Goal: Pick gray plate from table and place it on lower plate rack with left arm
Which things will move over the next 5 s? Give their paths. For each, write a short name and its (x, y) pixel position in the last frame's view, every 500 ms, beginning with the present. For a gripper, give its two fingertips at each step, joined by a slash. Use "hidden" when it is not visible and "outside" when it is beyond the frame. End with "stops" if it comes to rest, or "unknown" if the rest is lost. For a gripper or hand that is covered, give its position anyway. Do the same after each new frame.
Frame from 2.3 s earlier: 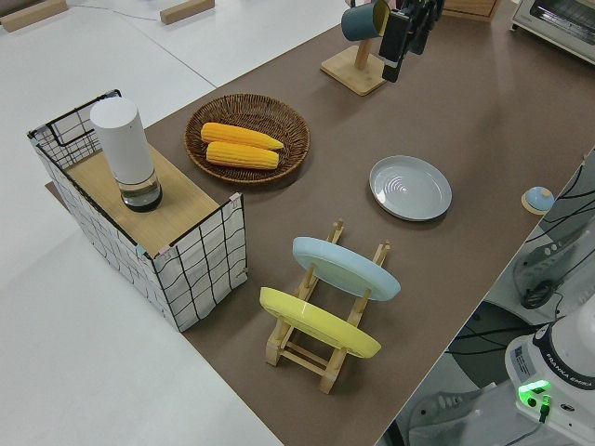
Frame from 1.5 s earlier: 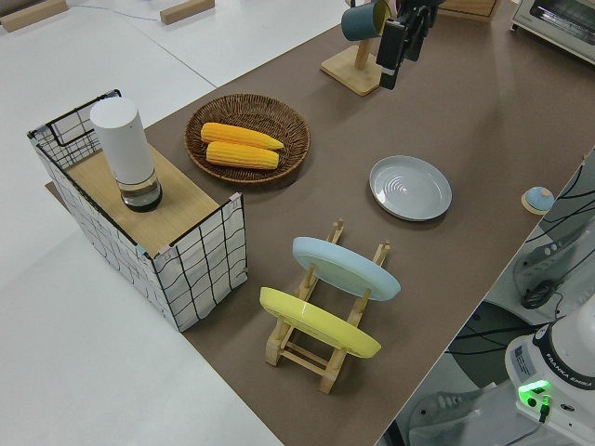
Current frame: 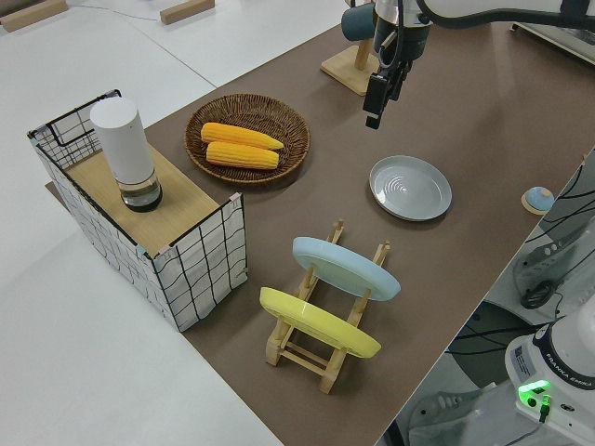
gray plate: (410, 188) (410, 188) (410, 188) (410, 188) (410, 188) (410, 189) (410, 190) (408, 189) (404, 184) (399, 177) (393, 177)
robot's left gripper: (391, 100)/(373, 126) (389, 132)/(372, 157) (394, 157)/(378, 183) (401, 185)/(386, 212) (405, 199)/(392, 226) (400, 212)/(391, 230) (396, 218)/(395, 220) (396, 217)/(396, 217) (392, 209)/(392, 210) (388, 189)/(388, 189) (383, 183)/(383, 183)

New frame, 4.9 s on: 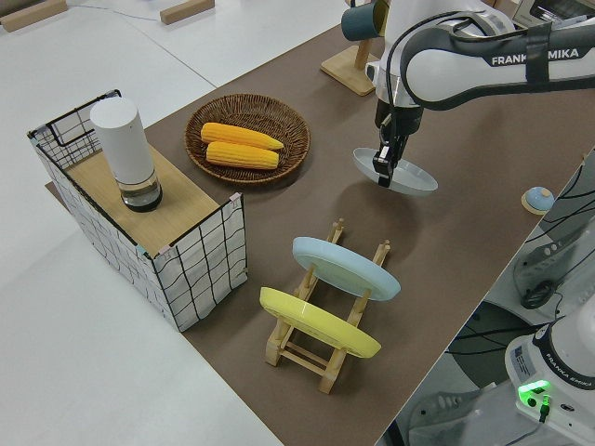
gray plate: (395, 172) (387, 189) (381, 202) (375, 213) (369, 223) (369, 226) stops
robot's left gripper: (384, 185)/(384, 186) (379, 189)/(379, 189) (378, 196)/(378, 196) (376, 198)/(376, 198) (373, 210)/(373, 210) (377, 214)/(377, 214) (379, 216)/(382, 213) (384, 159)/(391, 166) (401, 102)/(399, 118) (403, 86)/(381, 111) (418, 72)/(388, 99)

